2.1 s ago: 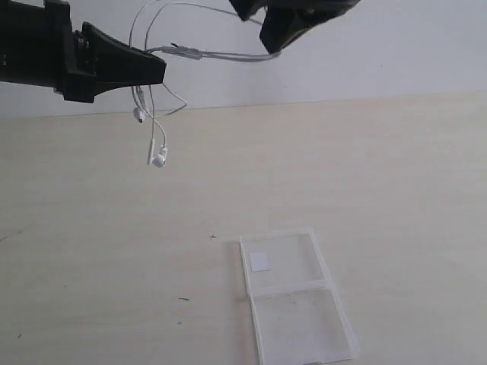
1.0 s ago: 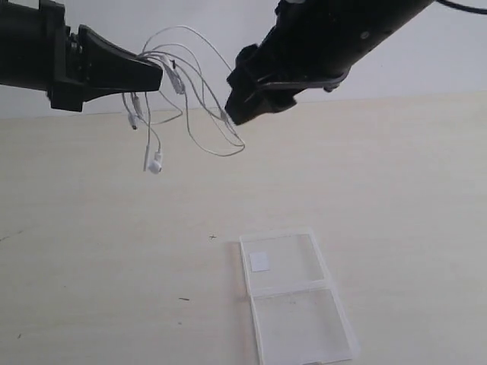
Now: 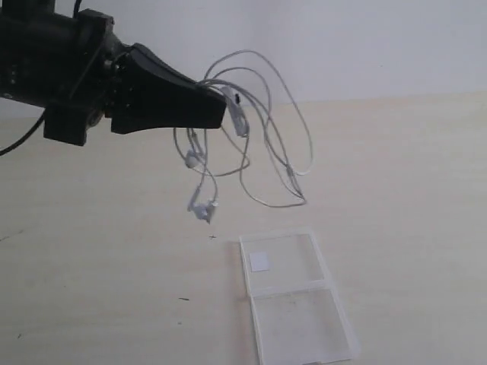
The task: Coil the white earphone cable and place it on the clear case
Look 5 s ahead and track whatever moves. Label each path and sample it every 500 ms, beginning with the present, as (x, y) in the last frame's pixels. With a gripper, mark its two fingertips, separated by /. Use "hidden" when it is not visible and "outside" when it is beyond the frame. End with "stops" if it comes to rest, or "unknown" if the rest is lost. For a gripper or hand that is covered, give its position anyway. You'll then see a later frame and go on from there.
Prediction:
white earphone cable: (238, 138) (361, 132) (347, 153) (334, 191) (316, 240) (300, 284) (288, 297) (272, 297) (269, 299) (266, 302) (267, 306)
left gripper: (224, 111)/(222, 116) (334, 104)/(333, 109) (331, 117)/(329, 123) (322, 151)/(319, 157) (310, 205)/(308, 212) (299, 253)/(297, 259) (288, 265)/(285, 271) (277, 270)/(274, 276) (270, 269)/(267, 275) (269, 275)/(266, 281) (272, 283)/(269, 289)

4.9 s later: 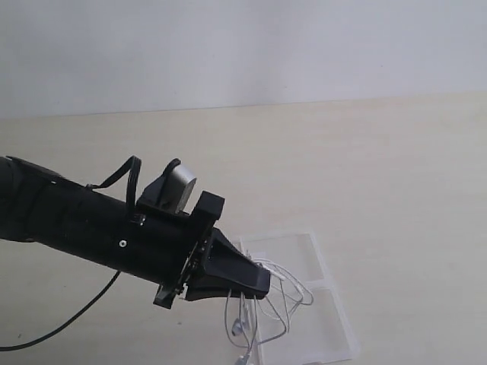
white earphone cable: (264, 306) (281, 309) (291, 283) (293, 295) (297, 278) (303, 294) (301, 298) (301, 299) (299, 300) (297, 301) (293, 302)
left gripper: (269, 283)/(266, 288) (285, 284)/(282, 290) (296, 249)/(294, 255) (290, 271)/(287, 277) (298, 245)/(295, 250) (311, 280)/(308, 285) (307, 289)/(304, 294) (301, 297)/(298, 302) (306, 293)/(301, 299) (311, 292)/(295, 304) (307, 292)/(283, 306)

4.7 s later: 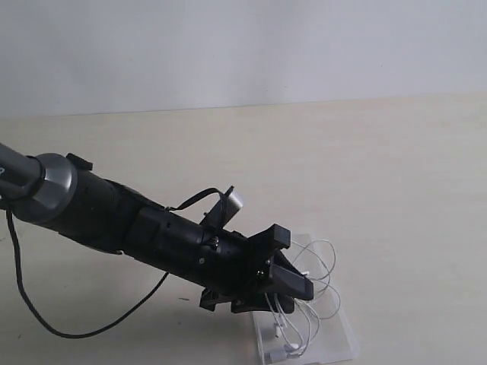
white earphone cable: (297, 302) (290, 302) (285, 301) (283, 301) (282, 300) (282, 300) (280, 299) stops
left gripper: (313, 291)/(293, 306) (303, 293)/(276, 306) (294, 300)/(260, 312) (278, 301)/(243, 306) (279, 292)/(242, 296) (281, 284)/(241, 286) (232, 231)/(207, 234) (171, 168)/(166, 173) (74, 96)/(72, 101) outside outside

